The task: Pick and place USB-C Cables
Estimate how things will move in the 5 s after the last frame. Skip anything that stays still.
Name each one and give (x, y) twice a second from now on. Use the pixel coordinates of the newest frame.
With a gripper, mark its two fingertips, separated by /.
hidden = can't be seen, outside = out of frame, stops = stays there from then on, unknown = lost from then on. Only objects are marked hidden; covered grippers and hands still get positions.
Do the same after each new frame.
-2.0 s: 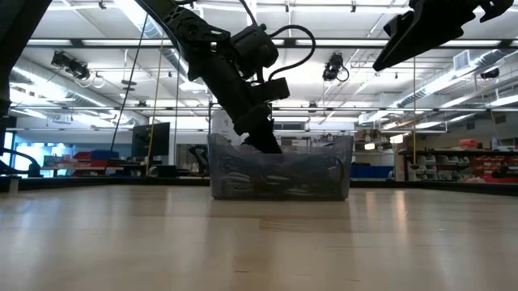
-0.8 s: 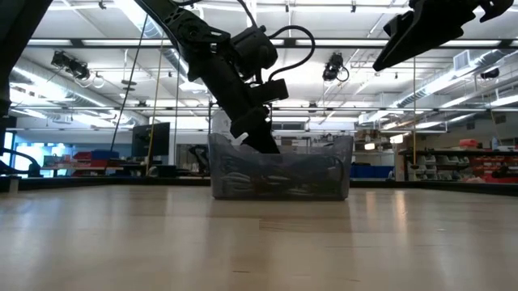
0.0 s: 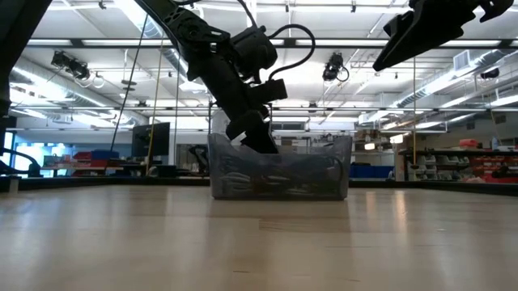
robot's left gripper: (280, 160)/(280, 162) (281, 160)/(280, 162) (282, 160)/(281, 161) (282, 160)/(281, 162) (283, 159)/(282, 162) (283, 158)/(283, 162) (298, 129)/(300, 131) (294, 101)/(299, 99) (303, 50)/(308, 43) (258, 43)/(261, 36) (243, 57)/(243, 57)
robot's right gripper: (385, 65)/(376, 68) (385, 65)/(376, 68) (385, 65)/(376, 68) (385, 65)/(376, 68) (385, 65)/(376, 68) (386, 65)/(376, 68) (387, 66)/(378, 70) (393, 67)/(383, 71) (397, 67)/(387, 72) (387, 64)/(384, 65) (376, 70)/(376, 70)

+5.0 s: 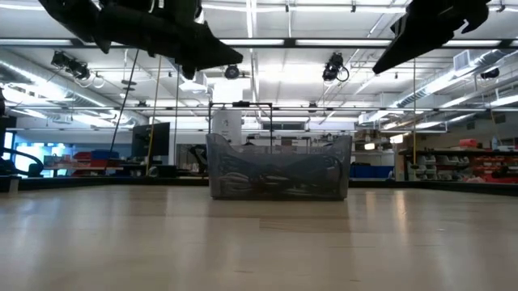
robot's left gripper: (243, 57)/(243, 57) (200, 53)/(200, 53) (167, 56)/(167, 56) (161, 62)/(161, 62) (160, 68)/(159, 67) (160, 69)/(159, 68) (156, 74)/(156, 74) (151, 77)/(151, 76) (143, 74)/(143, 74) (136, 92)/(135, 92) (136, 91)/(136, 91)
robot's right gripper: (376, 70)/(376, 70) (401, 31)/(401, 31) (417, 10)/(417, 10) (430, 11)/(429, 11) (443, 21)/(443, 22) (428, 39)/(428, 39) (423, 62)/(423, 62) stops

